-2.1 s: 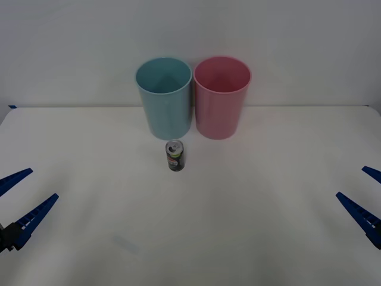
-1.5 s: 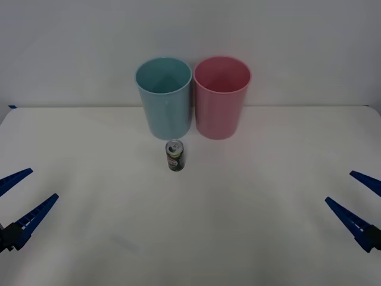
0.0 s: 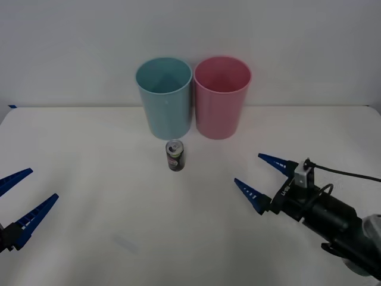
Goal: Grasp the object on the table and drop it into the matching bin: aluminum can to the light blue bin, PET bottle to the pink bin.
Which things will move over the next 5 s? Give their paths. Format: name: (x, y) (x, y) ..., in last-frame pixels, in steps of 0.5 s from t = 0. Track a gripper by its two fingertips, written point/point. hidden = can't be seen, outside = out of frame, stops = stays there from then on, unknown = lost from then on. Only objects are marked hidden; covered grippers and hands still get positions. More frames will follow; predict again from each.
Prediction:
black Pepsi aluminum can: (175, 155) (175, 155) (175, 155) (175, 155) (175, 155) (175, 155) (175, 155) (177, 154) (179, 153) (177, 149) (172, 144)
robot's right gripper: (238, 180)/(260, 158) (211, 173)/(235, 153) (189, 172)/(215, 153) (181, 169)/(207, 151) (170, 164)/(197, 145) (162, 157)/(190, 138) (159, 152)/(186, 135) (160, 151)/(187, 135) (164, 149)/(184, 137) (173, 143)/(175, 142) (163, 136)/(165, 135)

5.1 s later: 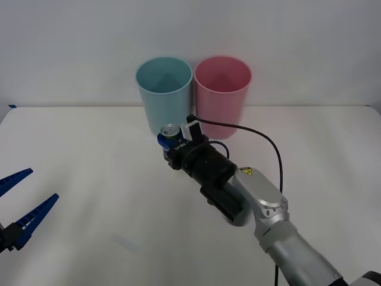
black Pepsi aluminum can: (171, 143) (174, 136) (175, 118) (178, 83) (175, 65) (170, 52) (165, 43) (165, 64) (162, 94) hidden hidden
robot's right gripper: (164, 133)/(166, 131) (167, 123)/(170, 122) (167, 103)/(170, 102) (171, 65)/(173, 64) (169, 32)/(172, 31) (161, 25)/(164, 24) (158, 26)/(161, 25) (148, 28)/(171, 23) (146, 37)/(181, 30) (166, 65)/(200, 51) (197, 105)/(226, 83)

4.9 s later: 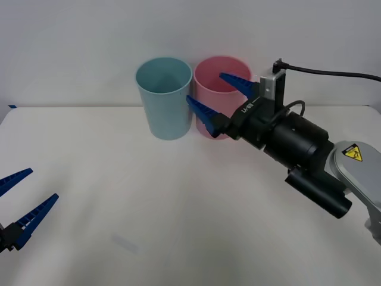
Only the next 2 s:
robot's right gripper: (192, 100)/(222, 79) (230, 135)/(254, 106) (269, 173)/(290, 138) (309, 208)/(326, 169) (334, 231)/(351, 193)

